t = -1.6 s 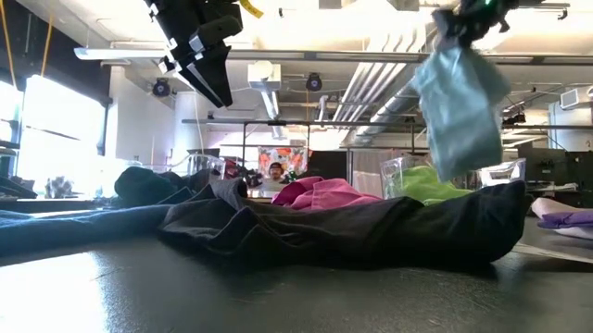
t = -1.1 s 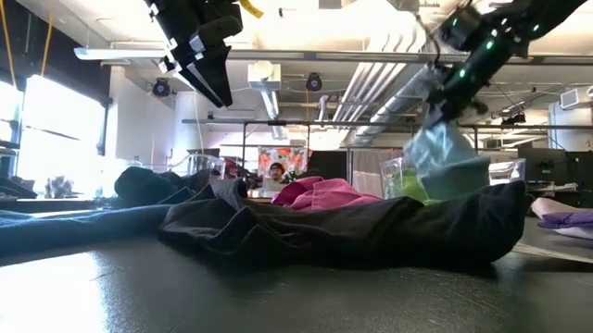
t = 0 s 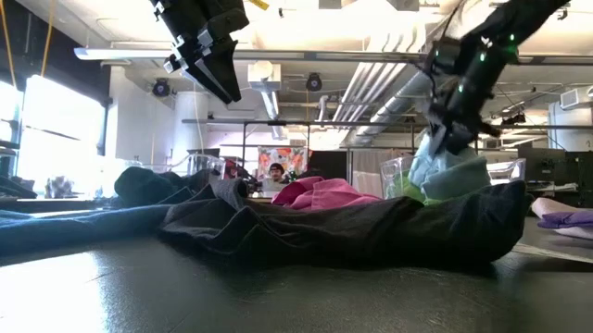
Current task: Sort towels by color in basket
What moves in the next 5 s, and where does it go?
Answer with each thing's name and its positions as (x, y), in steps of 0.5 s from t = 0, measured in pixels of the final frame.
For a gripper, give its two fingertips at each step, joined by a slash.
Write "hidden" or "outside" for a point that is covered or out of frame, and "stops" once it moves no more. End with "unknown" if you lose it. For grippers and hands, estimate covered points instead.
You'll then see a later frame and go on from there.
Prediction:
light blue towel: (448, 172) (449, 172) (450, 172) (453, 178) (456, 187) (456, 186) (456, 186) (456, 186) (456, 186) (456, 186) hidden
black towel: (347, 228) (347, 228) (347, 228) (347, 228) (347, 228) (347, 228) (347, 228) (347, 228) (347, 228) (340, 228) (309, 213)
robot's left gripper: (232, 101)/(239, 99) (232, 101)/(239, 99) (232, 101)/(239, 99) (231, 102)/(239, 99) (231, 102)/(239, 100) (232, 103)/(239, 101) (238, 97)/(246, 93) (237, 89)/(242, 85) (212, 76)/(213, 71) (182, 112)/(180, 108) (181, 118)/(178, 111)
robot's right gripper: (430, 157)/(442, 161) (431, 178)/(444, 182) (442, 133)/(454, 134) (439, 177)/(443, 178) (438, 193)/(439, 193) (416, 143)/(417, 143) (396, 122)/(396, 122) (445, 128)/(452, 133) (520, 127)/(550, 144) (496, 132)/(507, 175) (424, 265)/(432, 268)

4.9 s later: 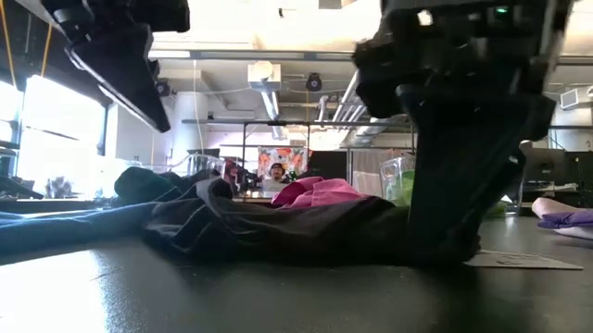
black towel: (310, 229) (302, 150) (293, 70) (292, 71) (290, 71) (284, 64) (278, 57) (236, 74) (195, 91) (170, 122) (162, 147)
robot's left gripper: (170, 127)/(167, 121) (260, 26)/(256, 10) (295, 17)/outside (322, 11)/outside (280, 40)/(281, 38) (290, 33)/(295, 9) (306, 40)/(315, 17) (278, 54)/(278, 52) (210, 96)/(210, 96) (193, 112)/(193, 112) (173, 163)/(171, 166)
robot's right gripper: (423, 260)/(435, 268) (348, 85)/(349, 87) outside outside outside (338, 2)/(340, 4) outside outside/(342, 10) (374, 18)/(386, 29) (415, 61)/(423, 56) (431, 70)/(438, 63)

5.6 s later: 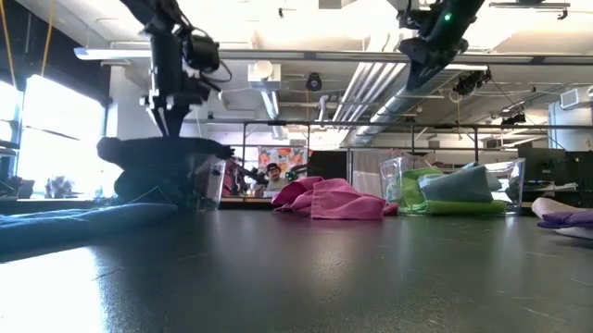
black towel: (161, 155) (154, 169) (154, 169) (154, 171) (148, 173) (148, 178) stops
robot's left gripper: (169, 142)/(174, 143) (157, 191)/(158, 192) (175, 159)/(176, 159) (171, 174)/(171, 174) (156, 173)/(156, 173) (136, 163)/(136, 163) (149, 201)/(149, 201) (153, 154)/(153, 154) (154, 192)/(154, 192) (167, 146)/(167, 146) (199, 99)/(199, 99)
robot's right gripper: (409, 91)/(415, 88) (398, 89)/(404, 88) (393, 86)/(400, 86) (383, 78)/(391, 79) (392, 86)/(400, 85) (382, 89)/(389, 88) (376, 88)/(384, 89) (375, 90)/(383, 92) (377, 91)/(385, 92) (378, 94)/(388, 96) (369, 82)/(383, 89)

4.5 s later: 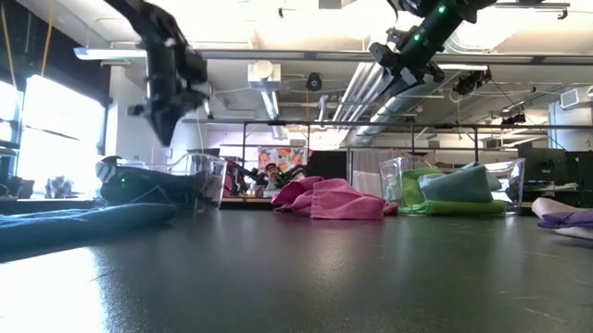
purple towel: (573, 219) (573, 219) (573, 219) (573, 219) (576, 216) (585, 141) (492, 66) (448, 49) (431, 95) (435, 127) (444, 152)
robot's left gripper: (167, 146)/(167, 146) (199, 99)/(199, 99) (236, 92)/(236, 92) (249, 87)/(249, 87) (255, 85)/(255, 85) (260, 81)/(260, 81) (264, 75)/(264, 75) (266, 71)/(266, 71) stops
robot's right gripper: (378, 94)/(388, 96) (369, 82)/(383, 89) (463, 86)/(466, 106) outside outside outside outside outside (439, 46)/(440, 47) (451, 108)/(452, 108) (438, 161)/(438, 161)

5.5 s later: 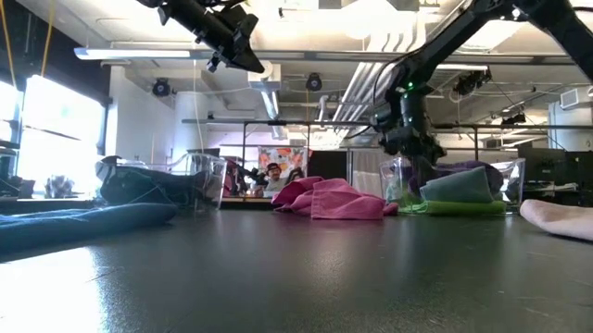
purple towel: (453, 178) (453, 177) (458, 182) (459, 177) (459, 181) (421, 134) (368, 85) (314, 54) (310, 53) (309, 48) (196, 98)
robot's left gripper: (264, 71)/(264, 71) (264, 71)/(264, 71) (264, 71)/(264, 71) (264, 70)/(264, 70) (264, 70)/(264, 70) (268, 67)/(268, 67) (303, 30)/(307, 27) (320, 39)/(332, 28) (330, 39)/(334, 27) (306, 16)/(306, 15) (216, 77)/(216, 77)
robot's right gripper: (423, 183)/(426, 184) (425, 151)/(435, 152) (445, 194)/(447, 194) (433, 164)/(445, 165) (442, 191)/(449, 192) (425, 113)/(426, 113) (376, 69)/(377, 70) (330, 35)/(330, 36) (325, 30)/(325, 32) (350, 6)/(352, 19) (369, 51)/(374, 55)

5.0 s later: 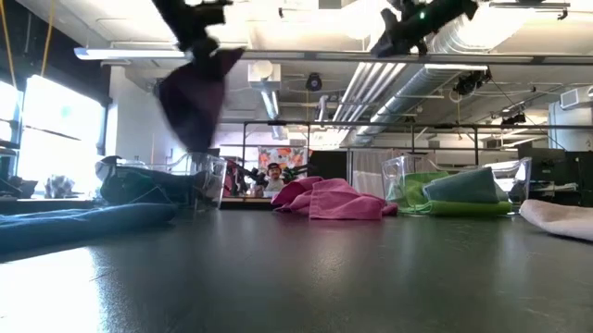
purple towel: (196, 98) (168, 139) (178, 163) (169, 171) (159, 179) (162, 177) (164, 175) (169, 155) (167, 169) (171, 174) (179, 175)
robot's left gripper: (216, 77)/(216, 77) (192, 127)/(192, 128) (197, 145)/(205, 146) (208, 152)/(216, 151) (156, 188)/(157, 188) (183, 137)/(183, 137) (161, 191)/(161, 191) (176, 140)/(176, 140) (170, 172)/(170, 172) (190, 139)/(190, 139) (191, 171)/(191, 171)
robot's right gripper: (369, 51)/(374, 55) (368, 79)/(373, 83) (371, 81)/(376, 85) (372, 82)/(376, 86) (373, 84)/(377, 88) stops

